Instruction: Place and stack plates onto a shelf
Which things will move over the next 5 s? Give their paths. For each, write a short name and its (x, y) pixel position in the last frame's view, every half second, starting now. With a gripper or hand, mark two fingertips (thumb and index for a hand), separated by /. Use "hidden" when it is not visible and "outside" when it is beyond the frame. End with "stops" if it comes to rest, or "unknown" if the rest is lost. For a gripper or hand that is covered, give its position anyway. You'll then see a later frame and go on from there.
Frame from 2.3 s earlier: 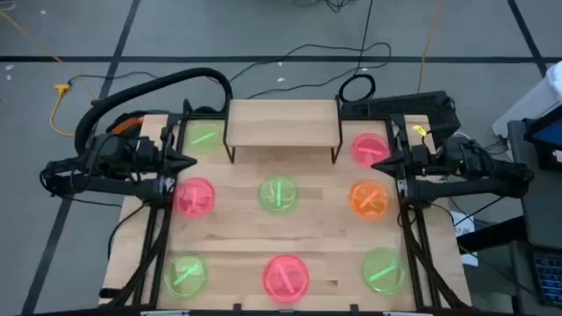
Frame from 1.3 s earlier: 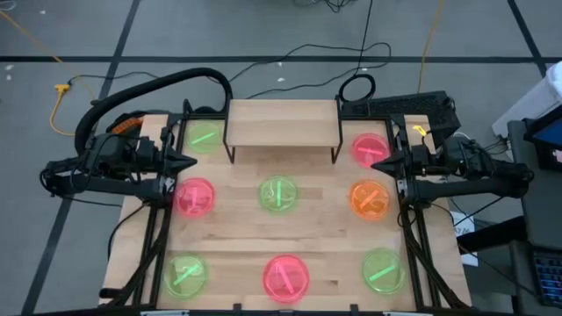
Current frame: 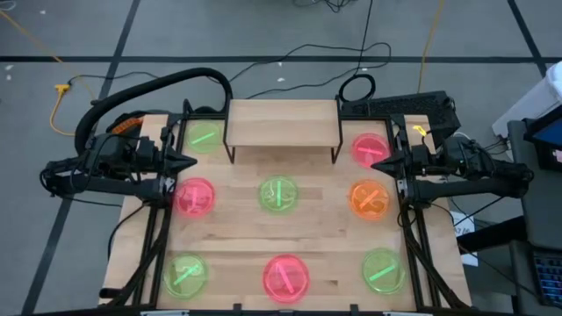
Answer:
robot's right gripper: (370, 166)/(370, 166) (370, 166)/(370, 166) (370, 166)/(370, 166) (370, 166)/(370, 166) (370, 166)/(370, 166) (370, 166)/(370, 166) (370, 164)/(370, 164) (366, 155)/(366, 155) (352, 156)/(352, 156) (339, 164)/(339, 164) (318, 178)/(318, 172)

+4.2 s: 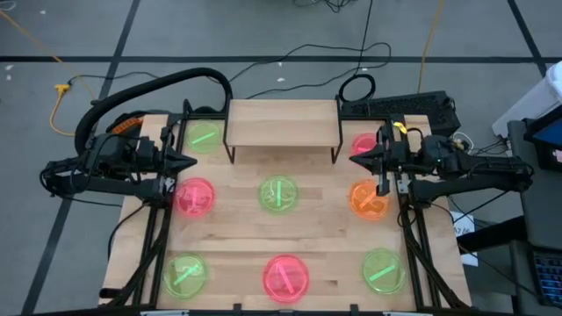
green plastic plate: (278, 194) (278, 194) (278, 194) (278, 194) (278, 194) (278, 194) (278, 194) (278, 194) (287, 184) stops
robot's right gripper: (348, 158)/(348, 158) (330, 169)/(330, 168) (312, 182)/(313, 173) (308, 195)/(307, 184) (298, 210)/(296, 199) (293, 214)/(290, 205) (294, 207)/(291, 198) (294, 206)/(292, 201) (293, 202)/(293, 201) (287, 202)/(287, 202) (296, 203)/(295, 198)

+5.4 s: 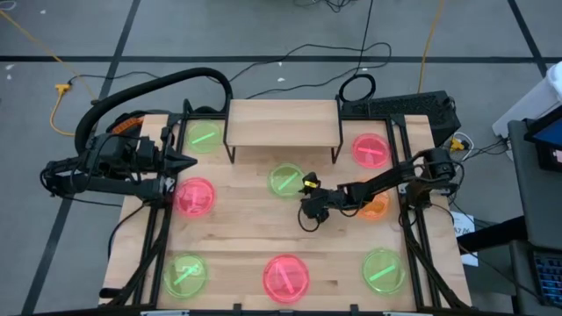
green plastic plate: (287, 181) (286, 179) (286, 173) (288, 177) (290, 170) (307, 134) (311, 118) (309, 117) (307, 120) stops
hand on the right: outside outside outside outside outside (500, 7)/(504, 11) (422, 19)/(425, 23) (348, 7)/(352, 11) (307, 17)/(311, 22) (303, 24)/(306, 29) outside
robot's right gripper: (300, 199)/(297, 191) (299, 193)/(297, 186) (298, 189)/(298, 189) (292, 194)/(292, 194) (296, 194)/(296, 194) (308, 155)/(308, 155) (309, 134)/(309, 134) (306, 134)/(306, 134) (306, 137)/(306, 137) stops

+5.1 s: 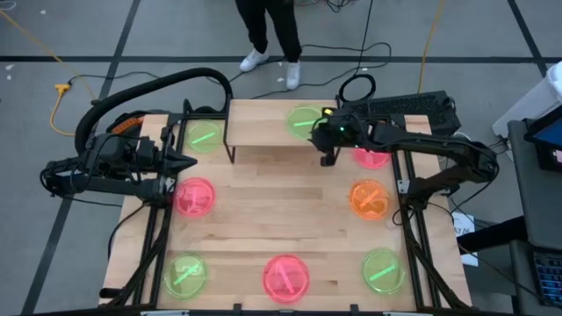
hand on the left: outside (215, 2)/(212, 6) (233, 7)/(230, 11) (233, 28)/(230, 32) (234, 49)/(230, 54) (227, 50)/(223, 55) (231, 51)/(228, 56) (239, 49)/(237, 54) (240, 44)/(237, 48) (238, 44)/(234, 48) (241, 50)/(237, 54)
hand on the right: outside outside (318, 25)/(321, 31) (319, 28)/(322, 33) (320, 31)/(323, 36) (317, 34)/(321, 40) (320, 42)/(323, 48) (326, 48)/(329, 54) (326, 49)/(328, 54) (331, 41)/(335, 45) (325, 46)/(328, 51)
robot's left gripper: (198, 161)/(198, 163) (198, 161)/(198, 163) (198, 161)/(198, 163) (198, 161)/(198, 163) (198, 161)/(198, 163) (198, 161)/(198, 162) (196, 140)/(196, 142) (230, 138)/(230, 139) (223, 163)/(224, 166) (212, 179)/(219, 195) (205, 198)/(214, 213)
robot's right gripper: (307, 139)/(308, 134) (307, 143)/(307, 137) (306, 143)/(307, 138) (308, 145)/(309, 140) (307, 152)/(307, 147) (321, 161)/(322, 156) (337, 160)/(338, 154) stops

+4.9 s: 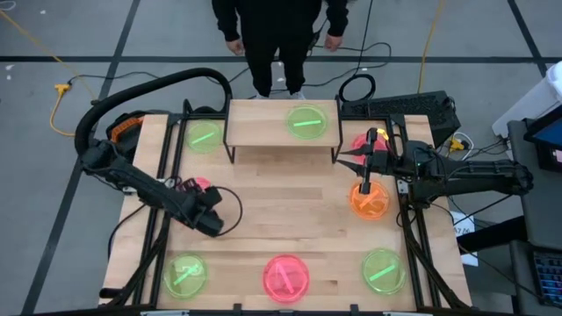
pink plastic plate: (194, 197) (194, 197) (194, 197) (195, 194) (199, 197) (204, 198) (215, 193) (224, 177) (228, 163) (241, 149) (253, 139)
hand on the left: (243, 50)/(240, 54) (232, 49)/(228, 53) (239, 49)/(235, 54) (236, 51)/(232, 55) (234, 54)/(231, 57) (235, 53)/(232, 57) (237, 53)/(233, 57) stops
robot's left gripper: (204, 195)/(213, 210) (199, 200)/(209, 214) (200, 204)/(207, 212) (203, 208)/(203, 208) (208, 209)/(208, 209) (209, 211)/(209, 211) (220, 212)/(220, 212) (229, 197)/(229, 197) (233, 184)/(233, 184) (244, 170)/(244, 170) (254, 159)/(254, 159)
robot's right gripper: (337, 159)/(338, 153) (337, 158)/(338, 152) (337, 158)/(338, 152) (337, 158)/(338, 152) (332, 158)/(333, 152) (333, 157)/(334, 151) (333, 156)/(334, 150) (333, 156)/(334, 150) (333, 155)/(335, 149) (336, 151)/(337, 145) (343, 148)/(344, 142)

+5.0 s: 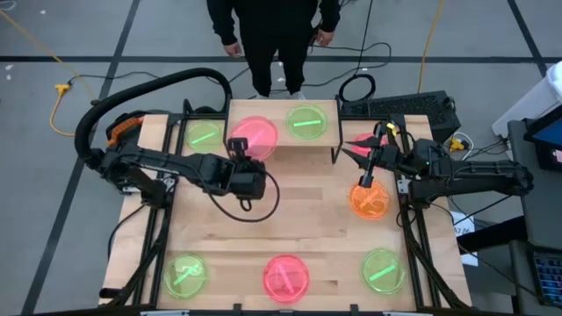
pink plastic plate: (253, 139) (266, 129) (254, 124) (258, 126) (263, 121) stops
hand on the right: (317, 40)/(321, 46) (316, 40)/(320, 46) (316, 40)/(320, 46) (316, 40)/(319, 46) (315, 40)/(319, 46) (315, 40)/(319, 46) (315, 40)/(319, 46) (315, 40)/(318, 46) (314, 40)/(318, 46) (314, 40)/(318, 46) (308, 18)/(312, 22)
robot's left gripper: (254, 159)/(254, 159) (265, 150)/(265, 150) (256, 145)/(256, 145) (261, 146)/(261, 146) (267, 142)/(267, 142) (257, 137)/(257, 137) (256, 140)/(256, 140) (259, 141)/(259, 142) (257, 137)/(257, 141) (259, 134)/(259, 139) (248, 168)/(249, 174)
robot's right gripper: (343, 148)/(344, 142) (342, 148)/(344, 142) (342, 148)/(344, 142) (342, 148)/(344, 142) (342, 148)/(344, 142) (342, 148)/(344, 142) (342, 148)/(344, 142) (342, 149)/(344, 143) (342, 149)/(344, 143) (342, 149)/(344, 143) (337, 161)/(338, 156)

